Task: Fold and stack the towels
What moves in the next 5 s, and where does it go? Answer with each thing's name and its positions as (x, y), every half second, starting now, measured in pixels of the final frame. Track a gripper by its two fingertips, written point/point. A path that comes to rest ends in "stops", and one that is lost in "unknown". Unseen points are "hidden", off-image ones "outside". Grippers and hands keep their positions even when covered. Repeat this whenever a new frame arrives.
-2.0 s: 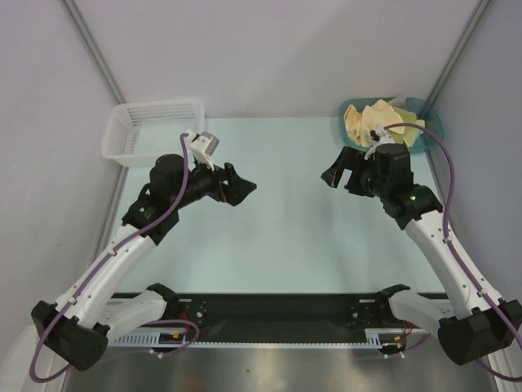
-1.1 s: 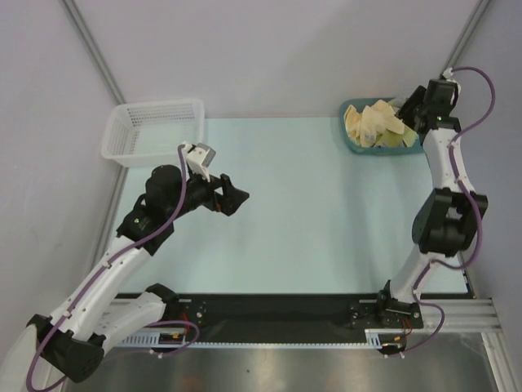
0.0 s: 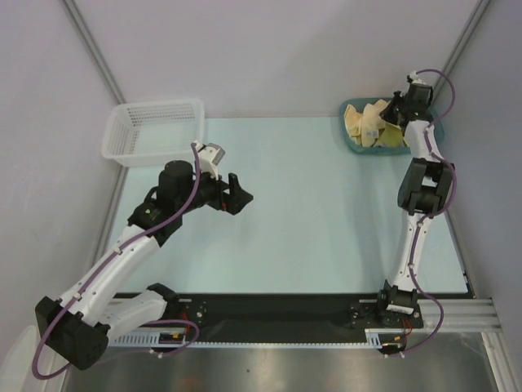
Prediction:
yellow chick towel: (369, 122) (357, 98) (298, 211) (297, 218) (298, 217) (299, 216) (296, 227) (302, 233) stops
robot's left gripper: (229, 186)/(252, 196) (227, 184)/(250, 193) (217, 200)/(242, 204) (236, 189)/(259, 189) (268, 179)/(283, 178) (285, 189)/(285, 189) (262, 212)/(264, 213) (268, 164)/(285, 167) (268, 179)/(284, 182) (271, 182)/(286, 185) (278, 188)/(284, 189)
robot's right gripper: (381, 114)/(381, 114) (356, 58)/(356, 58) (289, 229)/(289, 229) (309, 206)/(319, 207) (324, 193)/(333, 199) (319, 179)/(319, 179) (308, 229)/(308, 229) (332, 210)/(341, 214) (329, 224)/(337, 231) (329, 220)/(334, 226) (331, 220)/(333, 222)

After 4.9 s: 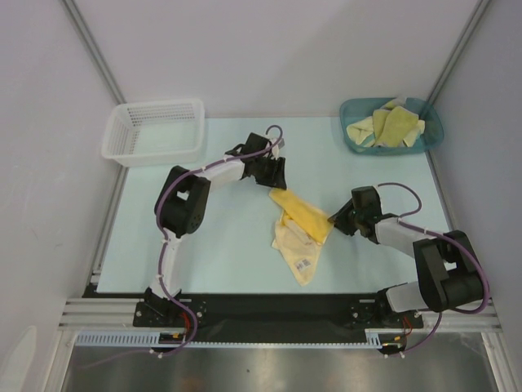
yellow chick towel: (302, 233) (302, 214) (279, 172) (290, 206) (294, 216) (290, 205) (286, 205) (288, 223) (289, 227) stops
robot's left gripper: (276, 187)/(286, 188) (278, 179)/(278, 179) (244, 118)/(244, 118) (240, 171)/(240, 171) (243, 144)/(243, 144) (259, 135)/(259, 135) (254, 150)/(254, 150) (263, 188)/(263, 188) (258, 223)/(258, 223) (258, 237)/(258, 237) (255, 246)/(264, 248)
robot's right gripper: (330, 219)/(333, 223) (331, 180)/(331, 180) (325, 133)/(325, 133) (334, 173)/(334, 173) (334, 135)/(334, 135) (312, 140)/(312, 140) (314, 149)/(314, 149) (314, 183)/(314, 183) (319, 219)/(319, 219) (321, 229)/(321, 229) (323, 232)/(328, 233)

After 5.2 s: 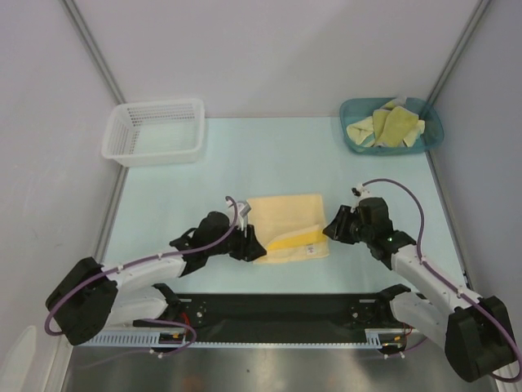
robot's left gripper: (256, 248)/(266, 252) (256, 259)/(265, 263) (255, 243)/(268, 246) (248, 251)/(260, 251) (253, 261)/(255, 261) (253, 263)/(258, 263) (243, 213)/(262, 214) (239, 182)/(256, 185) (245, 196)/(258, 199) stops
robot's right gripper: (324, 231)/(330, 232) (318, 216)/(325, 217) (322, 224)/(329, 225) (326, 242)/(332, 244) (328, 251)/(328, 251) (328, 250)/(331, 251) (320, 198)/(328, 199) (315, 185)/(324, 184) (315, 194)/(319, 193) (317, 194)/(322, 193) (319, 196)/(319, 196)

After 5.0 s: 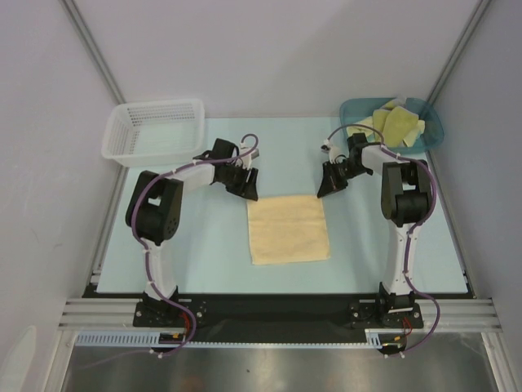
yellow chick towel: (288, 229) (288, 226) (289, 211) (289, 207) (290, 212) (290, 218) (290, 221) stops
robot's left gripper: (247, 195)/(257, 199) (252, 195)/(252, 195) (253, 176)/(253, 176) (252, 174)/(252, 174) (256, 194)/(256, 194) (254, 208)/(254, 208) (255, 222)/(255, 222) (252, 232)/(257, 233) (256, 221)/(265, 223) (248, 236)/(262, 239) (243, 220)/(261, 222)
robot's right gripper: (319, 196)/(319, 196) (319, 194)/(319, 194) (323, 178)/(323, 178) (325, 173)/(325, 173) (329, 184)/(329, 184) (330, 202)/(330, 202) (330, 219)/(330, 219) (330, 227)/(334, 228) (321, 218)/(325, 218) (323, 232)/(326, 232) (318, 230)/(322, 230)

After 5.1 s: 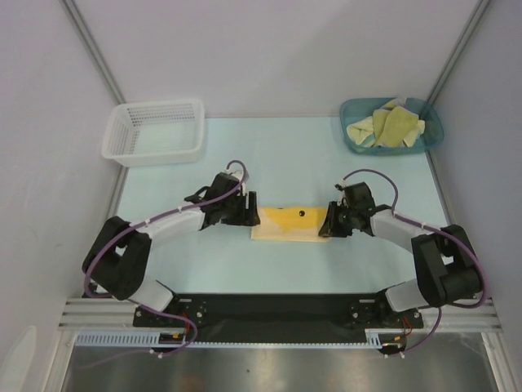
yellow chick towel: (290, 224) (291, 224) (288, 218) (264, 183) (221, 138) (193, 124) (177, 126) (169, 133) (165, 136) stops
robot's left gripper: (242, 221)/(260, 222) (253, 223)/(266, 224) (261, 220)/(261, 220) (240, 166)/(240, 166) (194, 127)/(194, 127) (165, 121)/(165, 121) (146, 129)/(146, 129) (127, 141)/(147, 138) (165, 136)/(190, 135) (228, 162)/(255, 166) (249, 175)/(275, 183)
robot's right gripper: (320, 233)/(323, 234) (319, 232)/(322, 232) (309, 220)/(330, 222) (307, 207)/(329, 208) (306, 203)/(328, 204) (307, 201)/(329, 201) (308, 201)/(330, 201) (307, 194)/(329, 194) (347, 124)/(370, 134) (382, 136)/(397, 145) (382, 137)/(388, 139)

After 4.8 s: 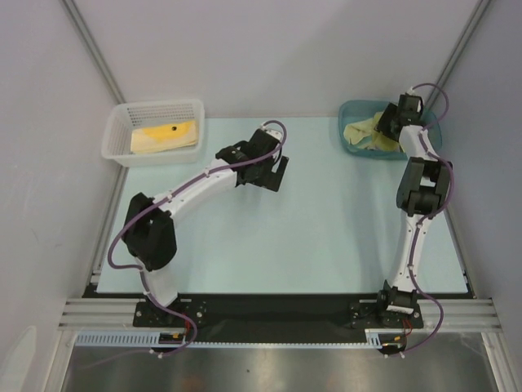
green and grey towel: (392, 128) (392, 128) (392, 124) (370, 104) (297, 217) (286, 237) stops
robot's left gripper: (247, 175)/(273, 184) (250, 174)/(277, 182) (247, 177)/(274, 185) (237, 172)/(265, 180) (221, 199)/(249, 204) (226, 193)/(252, 195) (252, 184)/(274, 183) (257, 185)/(257, 185) (248, 179)/(255, 180) (246, 176)/(263, 177) (254, 184)/(259, 184)
robot's right gripper: (379, 129)/(393, 136) (387, 131)/(389, 132) (392, 110)/(392, 110) (363, 74)/(363, 74) (290, 228)/(291, 228) (294, 219)/(304, 217) (303, 192)/(312, 193) (300, 192)/(309, 193) (298, 189)/(306, 190) (304, 187)/(313, 188) (297, 194)/(306, 193)

